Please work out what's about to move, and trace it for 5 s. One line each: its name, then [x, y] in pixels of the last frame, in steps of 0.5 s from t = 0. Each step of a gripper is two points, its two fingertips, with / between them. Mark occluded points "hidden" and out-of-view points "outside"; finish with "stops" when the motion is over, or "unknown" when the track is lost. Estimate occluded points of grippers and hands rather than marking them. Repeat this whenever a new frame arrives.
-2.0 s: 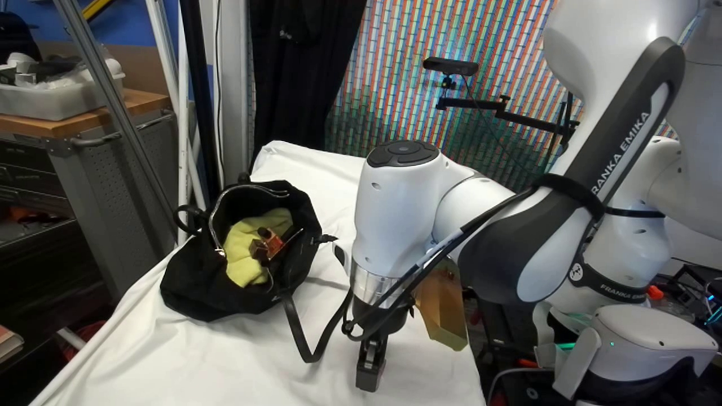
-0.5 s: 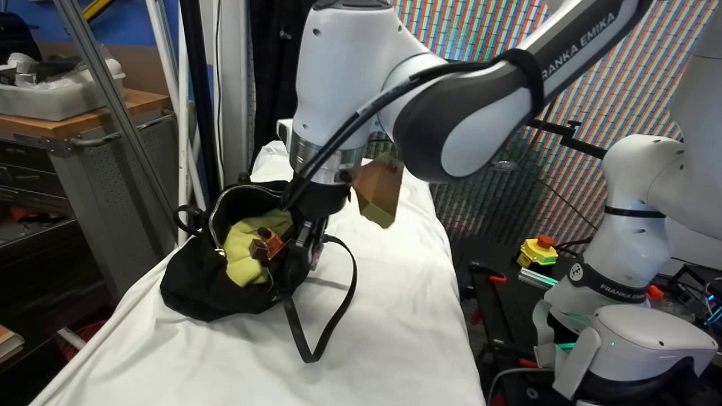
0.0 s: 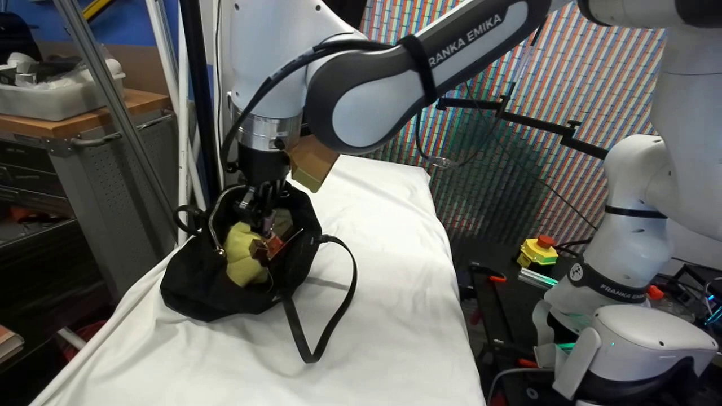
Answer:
pink nail polish bottle: [267, 224] [264, 255] [270, 259] [272, 259] hidden hidden hidden hidden hidden hidden [272, 259]
gripper: [267, 218]/[257, 231] [253, 212]/[235, 236] [251, 211]/[227, 244] [266, 235]/[246, 276] [298, 288]/[289, 351] [329, 360]/outside outside outside outside outside outside

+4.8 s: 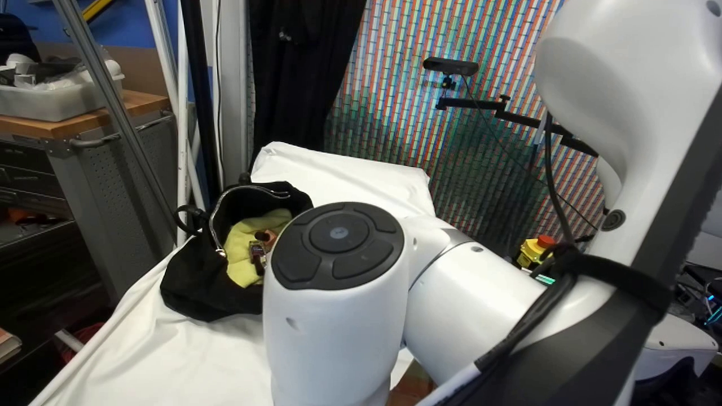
orange-red nail polish bottle: hidden hidden hidden hidden hidden hidden hidden hidden [275, 310] [266, 259] [249, 250]
gripper: outside outside outside outside outside outside outside outside [281, 318]/[264, 340] [269, 246]/[253, 259] [257, 224]/[242, 236]

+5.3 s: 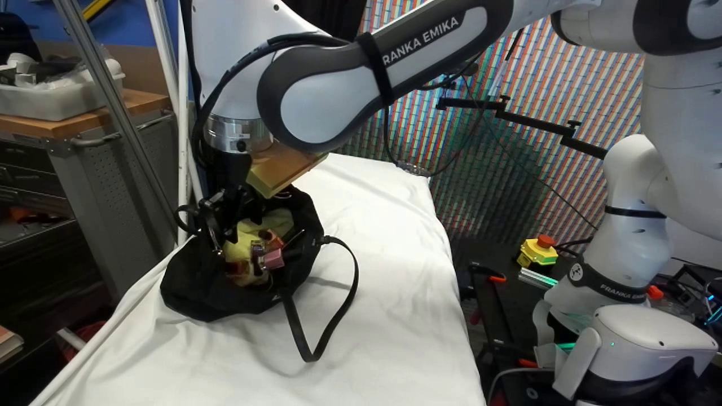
gripper: [256, 220]/[232, 239] [257, 214]/[223, 242] [277, 222]/[252, 257] [341, 258]/[337, 304] [399, 335]/[424, 403] [420, 383]/outside outside outside outside outside outside

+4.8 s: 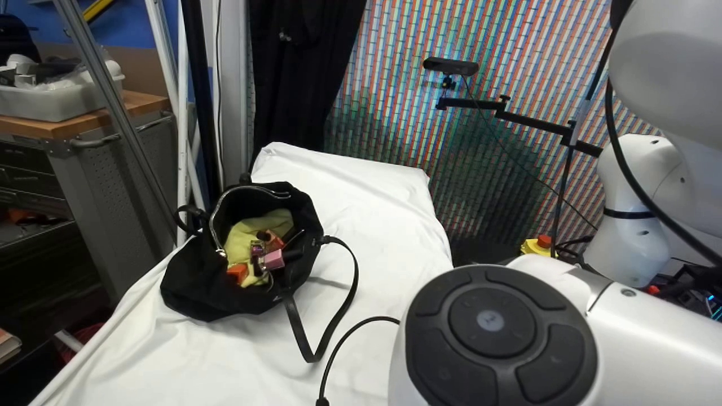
pale pink nail polish bottle: hidden hidden hidden hidden hidden hidden hidden [296, 301] [283, 274] [268, 235] [263, 218]
gripper: outside outside outside outside outside outside outside [295, 329]/[300, 352] [266, 265]/[266, 284] [256, 216]/[253, 231] [255, 210]/[251, 224]

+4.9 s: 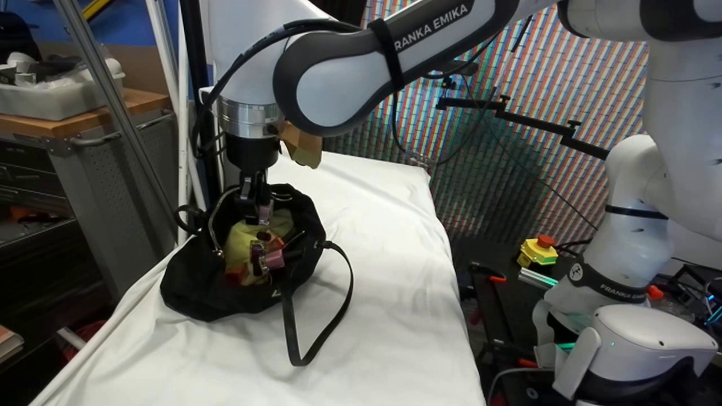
pale pink nail polish bottle: [265, 214] [248, 240] [235, 258] [235, 258] [235, 258] hidden hidden hidden hidden hidden hidden
gripper: [257, 209]/[253, 223] [244, 209]/[236, 229] [249, 201]/[235, 232] [262, 220]/[253, 258] [280, 270]/[281, 326] [294, 321]/[306, 394] [291, 352]/outside [270, 385]/outside [240, 399]/outside outside outside

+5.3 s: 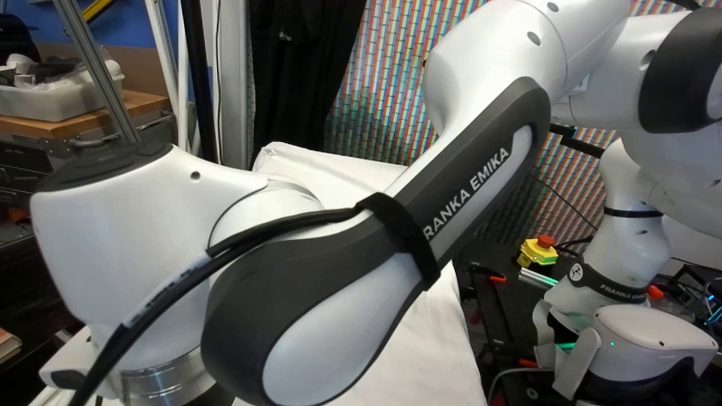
gripper: outside outside outside outside [195, 397]/outside [192, 319]/[197, 342] [218, 260]/[219, 278] [235, 235]/[234, 251] [250, 214]/[246, 227] [257, 204]/[246, 225] [262, 199]/[244, 227]

